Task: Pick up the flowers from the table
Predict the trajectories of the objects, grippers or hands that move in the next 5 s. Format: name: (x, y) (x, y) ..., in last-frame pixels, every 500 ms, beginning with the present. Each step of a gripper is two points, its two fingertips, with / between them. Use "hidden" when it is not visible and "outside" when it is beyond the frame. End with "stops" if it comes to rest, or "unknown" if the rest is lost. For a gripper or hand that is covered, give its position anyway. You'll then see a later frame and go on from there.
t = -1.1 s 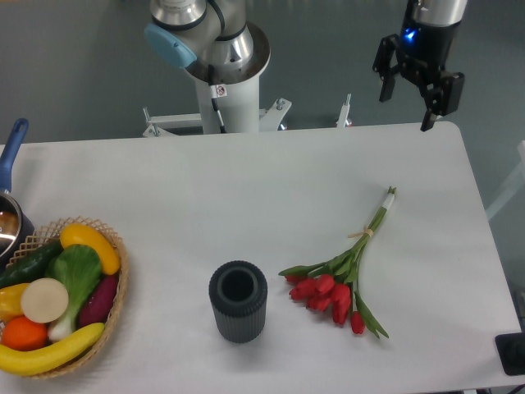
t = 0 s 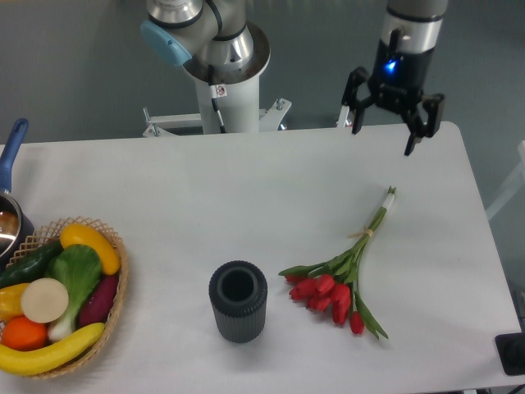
gripper: (408, 149)/(359, 131) (371, 192)/(325, 171) (374, 217)/(328, 199) (372, 241)/(331, 221) (374, 255)/(334, 235) (375, 263)/(336, 243) (368, 270)/(331, 249) (364, 270)/(327, 249) (357, 268)/(331, 253) (352, 265)/(338, 257) (351, 265)/(340, 258)

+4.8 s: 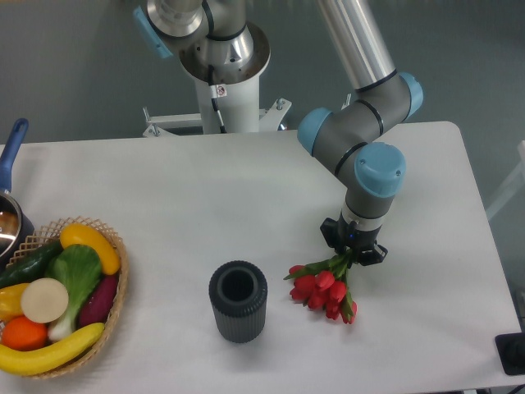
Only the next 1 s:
red tulip bouquet: (340, 264) (345, 265) (343, 250)
gripper: (351, 264)/(340, 258) (358, 265)/(346, 258) (364, 256)/(350, 250)

